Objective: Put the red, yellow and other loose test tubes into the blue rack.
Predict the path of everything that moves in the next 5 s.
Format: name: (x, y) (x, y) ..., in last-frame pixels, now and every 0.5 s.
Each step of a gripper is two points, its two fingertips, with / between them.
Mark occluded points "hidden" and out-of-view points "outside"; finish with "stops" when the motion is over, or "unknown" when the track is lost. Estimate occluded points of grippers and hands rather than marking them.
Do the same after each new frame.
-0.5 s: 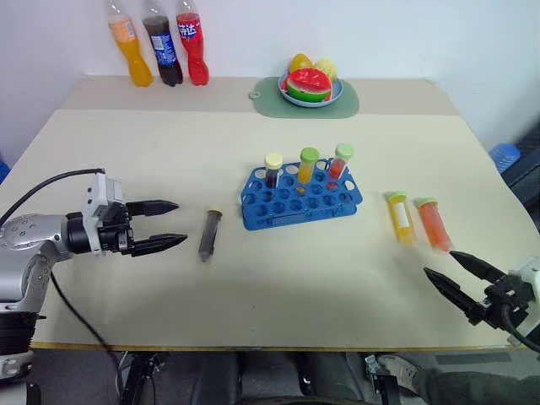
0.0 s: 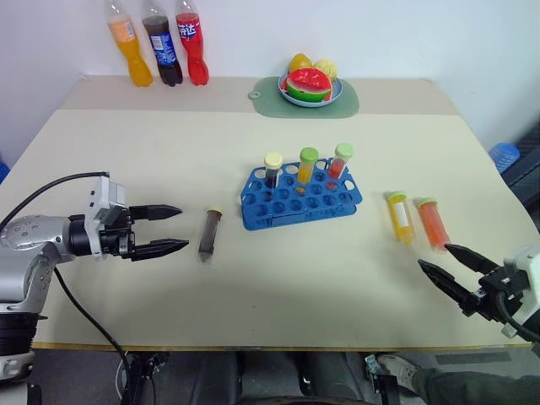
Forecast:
red test tube with green cap: (434, 224) (434, 224) (435, 223) (443, 216) (384, 175) (352, 170) (345, 176) (344, 185) (345, 186) (348, 186) (356, 188)
yellow test tube with green cap: (401, 218) (399, 217) (397, 216) (401, 218) (394, 214) hidden hidden (394, 214) (395, 215) (403, 218) (423, 226)
left gripper: (182, 211)/(189, 242) (199, 218)/(205, 252) (216, 225)/(222, 262) (232, 226)/(237, 267) (246, 208)/(255, 243) (243, 208)/(252, 242) (241, 206)/(253, 241) (246, 206)/(257, 241) (254, 213)/(261, 250) (256, 222)/(261, 261) (255, 221)/(262, 260)
right gripper: (418, 260)/(444, 245) (417, 244)/(437, 232) (417, 227)/(429, 219) (425, 208)/(432, 202) (372, 163)/(391, 157) (343, 159)/(364, 156) (332, 171)/(356, 164) (347, 196)/(379, 181) (383, 205)/(406, 193) (390, 212)/(398, 205) (406, 223)/(417, 213)

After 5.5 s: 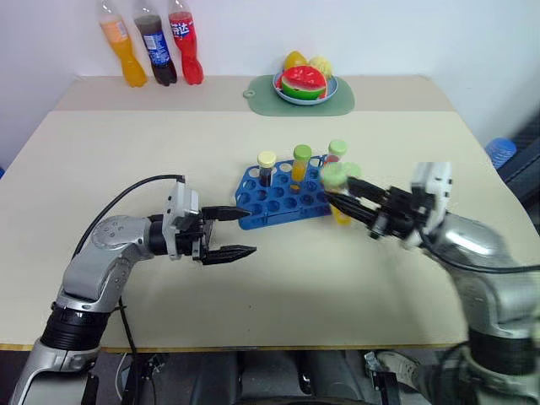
yellow test tube with green cap: (337, 193) (313, 174) (305, 177) (310, 191) (309, 191) (310, 191) (313, 192) (316, 192) stops
dark test tube with cream cap: (205, 235) (205, 235) (205, 235) (205, 235) (205, 235) (206, 234) (214, 230) (244, 208) (274, 187) (290, 183) (284, 197)
left gripper: (251, 213)/(256, 248) (234, 211)/(242, 245) (232, 211)/(241, 246) (230, 208)/(242, 240) (202, 194)/(222, 207) (209, 209)/(212, 213) (220, 215)/(225, 222) (249, 195)/(255, 204) (279, 175)/(286, 186) (292, 172)/(300, 185) (288, 175)/(306, 201)
right gripper: (324, 192)/(347, 178) (300, 165)/(321, 159) (294, 170)/(313, 165) (290, 185)/(316, 165) (319, 238)/(332, 207) (320, 253)/(328, 213) (319, 262)/(326, 222) (319, 252)/(330, 216) (320, 242)/(334, 210) (323, 238)/(338, 207) (324, 235)/(340, 204)

